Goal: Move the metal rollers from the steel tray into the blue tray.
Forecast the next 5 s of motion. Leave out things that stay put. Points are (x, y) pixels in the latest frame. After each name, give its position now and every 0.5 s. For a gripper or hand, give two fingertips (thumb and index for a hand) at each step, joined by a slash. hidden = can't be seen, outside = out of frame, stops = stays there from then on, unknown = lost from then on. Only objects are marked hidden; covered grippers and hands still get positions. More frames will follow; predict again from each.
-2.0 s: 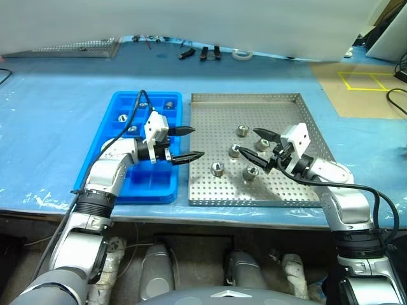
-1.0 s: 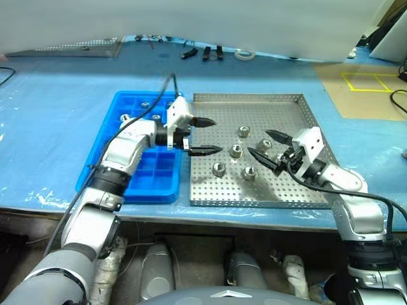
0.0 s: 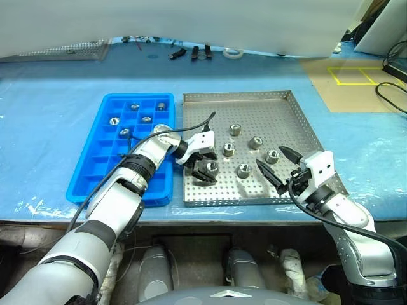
metal roller: (212, 168) (209, 169) (189, 142) (139, 128) (126, 132) (127, 136) (122, 141) (108, 147) (104, 149) (99, 151) (97, 152)
metal roller: (244, 170) (240, 170) (245, 171) (257, 176) (264, 178) (263, 177) (257, 174) (247, 170) (222, 153) (197, 137) (182, 127)
metal roller: (235, 130) (232, 129) (236, 130) (253, 133) (263, 135) (261, 133) (253, 131) (240, 128) (236, 128) (233, 127) (229, 127)
perforated steel tray: (252, 147) (249, 147) (254, 148) (271, 154) (280, 157) (278, 155) (270, 152) (258, 147) (253, 147) (249, 146) (246, 146)
left gripper: (218, 159)/(217, 181) (214, 163)/(214, 176) (193, 136)/(197, 148) (135, 123)/(148, 130) (121, 126)/(135, 133) (121, 131)/(142, 134) (164, 131)/(181, 139) (237, 131)/(245, 154) (237, 135)/(244, 158) (236, 139)/(243, 163) (235, 142)/(240, 165)
right gripper: (256, 159)/(279, 147) (254, 156)/(277, 144) (220, 141)/(239, 125) (193, 134)/(209, 115) (187, 132)/(202, 113) (191, 132)/(205, 113) (218, 132)/(237, 116) (260, 133)/(287, 122) (264, 136)/(291, 125) (268, 138)/(296, 128) (268, 138)/(297, 129)
human hand: outside outside outside outside outside outside outside (314, 114)/(312, 104) (284, 117)/(276, 104) (254, 120)/(240, 105) (393, 170)/(388, 150)

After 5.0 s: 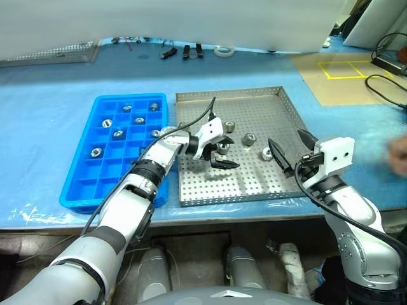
metal roller: (223, 149) (224, 149) (223, 152) (192, 163) (190, 165) (189, 163) (185, 164) (174, 160) (171, 156) (196, 138) (153, 129)
metal roller: (182, 127) (184, 127) (189, 126) (188, 126) (187, 127) hidden hidden hidden hidden hidden (199, 124)
metal roller: (268, 154) (269, 154) (277, 156) (274, 156) (273, 154) (271, 154) (265, 153) (254, 150) (250, 150) hidden hidden
metal roller: (249, 139) (249, 139) hidden (255, 141) (253, 140) (251, 140) (246, 139) (235, 138) (231, 137) (245, 139) hidden
metal roller: (229, 127) (229, 127) (235, 128) (235, 128) (233, 128) (231, 128) (226, 127) (215, 126) (212, 126) (226, 127) hidden
perforated steel tray: (246, 146) (247, 146) (253, 147) (252, 147) (251, 146) (249, 146) (243, 146) (233, 144) (230, 144) (242, 145) (263, 149)
left gripper: (235, 142)/(240, 165) (205, 104)/(221, 117) (190, 105)/(203, 117) (191, 115)/(202, 130) (193, 139)/(186, 162) (197, 152)/(193, 173) (194, 156)/(190, 175) (181, 155)/(178, 169) (177, 152)/(175, 165) (203, 132)/(204, 145) (155, 120)/(163, 130)
right gripper: (268, 138)/(297, 129) (262, 137)/(290, 127) (257, 138)/(284, 127) (258, 140)/(285, 132) (257, 144)/(284, 135) (254, 145)/(281, 137) (256, 148)/(284, 142) (256, 146)/(284, 141) (252, 143)/(280, 137) (225, 132)/(247, 117) (193, 136)/(207, 115)
human hand: (393, 170)/(388, 150) outside (235, 154)/(223, 140) outside outside outside outside outside outside outside outside

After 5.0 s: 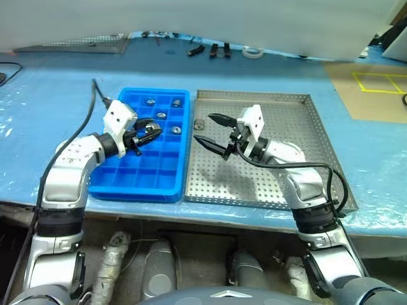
metal roller: hidden (128, 137) (134, 135) (138, 133) hidden hidden hidden hidden hidden hidden hidden
metal roller: (153, 129) (116, 159) (111, 168) (122, 168) hidden hidden hidden hidden hidden hidden hidden
metal roller: (199, 124) (207, 124) (213, 124) (216, 124) (194, 123) (187, 124) (181, 124) (173, 124) (171, 123) (184, 123) (183, 123)
metal roller: hidden hidden hidden hidden hidden (270, 155) (264, 153) (257, 151) (254, 151) (259, 153) hidden
metal roller: hidden hidden hidden hidden (259, 142) (252, 140) (246, 139) (239, 138) (236, 137) (244, 139) (248, 140)
metal roller: hidden (257, 132) (261, 133) (265, 133) (240, 127) (233, 127) (227, 127) (220, 126) (216, 126) (224, 127) (235, 128)
perforated steel tray: (263, 149) (273, 153) (279, 155) (282, 156) (256, 147) (249, 146) (242, 145) (235, 144) (231, 144) (240, 145) (251, 147)
left gripper: (155, 120)/(163, 130) (113, 151)/(128, 156) (107, 160)/(123, 165) (118, 138)/(142, 148) (181, 104)/(198, 116) (181, 112)/(192, 127) (176, 115)/(185, 128) (170, 116)/(176, 127) (169, 118)/(174, 126) (181, 119)/(184, 125) (180, 120)/(182, 126)
right gripper: (193, 136)/(207, 115) (188, 137)/(200, 115) (187, 137)/(200, 116) (192, 135)/(206, 115) (227, 135)/(249, 121) (236, 142)/(261, 133) (239, 149)/(264, 139) (242, 154)/(268, 145) (243, 152)/(269, 143) (234, 143)/(258, 132) (215, 136)/(235, 119)

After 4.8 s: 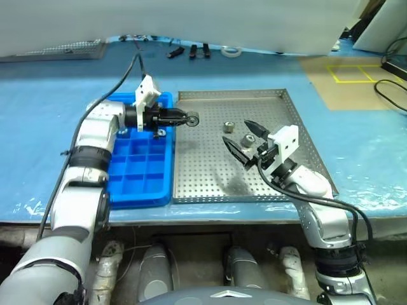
metal roller: hidden hidden (137, 133) (137, 133) hidden (97, 151) (92, 155) (83, 161) (76, 167) hidden hidden
metal roller: hidden hidden hidden hidden hidden (87, 193) (83, 197) (76, 204) (73, 210) (89, 198) (104, 186)
metal roller: (192, 119) (169, 130) (146, 142) (146, 149) hidden (110, 169) (106, 172) (98, 178) (95, 182) (110, 174) (127, 165)
metal roller: hidden hidden hidden hidden (282, 161) (268, 155) (256, 150) (250, 147) (247, 147) (261, 152) hidden
metal roller: (248, 140) hidden hidden hidden (263, 144) hidden hidden hidden hidden hidden (260, 141)
metal roller: (228, 127) (244, 130) (260, 132) (263, 133) (252, 131) hidden hidden (211, 124) (208, 124) (223, 126) (240, 128)
perforated steel tray: (244, 146) (261, 150) (277, 154) (280, 155) (270, 151) (248, 145) (234, 142) (227, 141) (223, 142) (238, 144) (256, 147)
left gripper: (189, 114)/(191, 121) (166, 127)/(169, 133) (142, 140)/(148, 145) (132, 138)/(150, 147) (172, 110)/(193, 125) (235, 113)/(250, 133) (255, 128)/(267, 148) (251, 134)/(261, 153) (244, 136)/(253, 156) (215, 134)/(222, 155) (193, 136)/(198, 158)
right gripper: (223, 136)/(244, 120) (205, 135)/(222, 117) (187, 135)/(200, 114) (185, 134)/(198, 113) (214, 118)/(234, 102) (260, 120)/(289, 109) (285, 133)/(319, 127) (291, 142)/(327, 138) (287, 143)/(321, 141) (267, 136)/(295, 134) (249, 132)/(272, 129)

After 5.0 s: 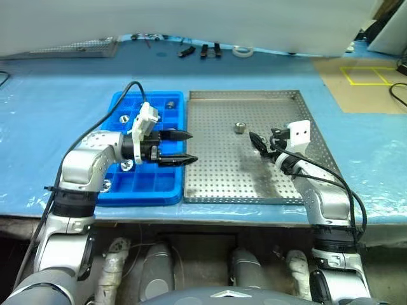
metal roller: hidden hidden hidden hidden hidden hidden (136, 133) hidden (122, 138) hidden hidden
metal roller: (104, 186) hidden hidden (99, 187) (103, 183) (112, 176) (122, 169) (118, 171) (110, 175) hidden hidden
metal roller: (127, 165) (125, 164) (123, 165) (120, 166) (126, 162) (135, 157) (145, 152) hidden hidden hidden (120, 162)
metal roller: hidden (275, 156) (276, 155) (269, 155) (208, 130) (179, 125) (162, 126) (165, 133) (159, 140) hidden hidden
metal roller: (260, 141) (258, 141) (254, 140) (252, 139) hidden hidden (280, 148) hidden (263, 143) (256, 140) (252, 139)
metal roller: (240, 128) (238, 127) (235, 127) (233, 126) (241, 128) (251, 130) (261, 132) hidden (244, 128) (237, 127) (232, 126)
perforated steel tray: (256, 147) (254, 146) (251, 145) (248, 144) (257, 147) (268, 151) (278, 154) (273, 152) (261, 148) (252, 146) (247, 144)
left gripper: (193, 136)/(198, 158) (200, 137)/(206, 164) (202, 136)/(207, 163) (190, 141)/(194, 167) (151, 137)/(164, 160) (135, 139)/(152, 160) (126, 143)/(146, 162) (152, 135)/(168, 156) (183, 127)/(196, 149) (190, 125)/(201, 148) (196, 124)/(205, 147)
right gripper: (249, 132)/(272, 129) (265, 140)/(288, 135) (267, 151)/(288, 149) (260, 155)/(277, 151) (200, 133)/(211, 124) (172, 130)/(182, 120) (155, 132)/(165, 122) (185, 116)/(200, 105) (224, 108)/(242, 98) (235, 125)/(253, 118) (243, 137)/(259, 133)

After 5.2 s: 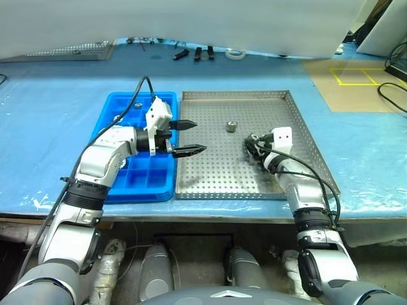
metal roller: hidden hidden hidden hidden (149, 128) (146, 129) hidden (116, 139) stops
metal roller: hidden hidden (104, 180) (120, 170) (134, 161) hidden (103, 176) hidden hidden hidden (102, 177)
metal roller: (120, 163) (117, 164) (127, 160) (143, 153) (157, 147) (155, 146) hidden hidden hidden hidden hidden
metal roller: (252, 139) (247, 130) (218, 133) (190, 147) (169, 165) (165, 169) (143, 178) stops
metal roller: (231, 126) (229, 126) (240, 129) (259, 133) (275, 136) hidden hidden hidden hidden hidden hidden
perforated steel tray: (247, 144) (245, 144) (256, 148) (276, 155) (291, 161) (286, 158) (255, 146) stops
left gripper: (198, 125)/(207, 147) (188, 129)/(197, 151) (166, 140)/(178, 162) (146, 150)/(163, 172) (132, 157)/(151, 179) (158, 130)/(174, 151) (183, 125)/(196, 148) (182, 131)/(195, 154) (182, 133)/(194, 155) (179, 134)/(191, 157) (175, 136)/(187, 159)
right gripper: (245, 140)/(259, 135) (240, 131)/(254, 127) (211, 138)/(224, 131) (185, 153)/(194, 143) (162, 168)/(167, 152) (182, 122)/(199, 111) (222, 98)/(244, 93) (230, 111)/(251, 108) (232, 113)/(249, 111) (232, 110)/(246, 106) (230, 100)/(243, 97)

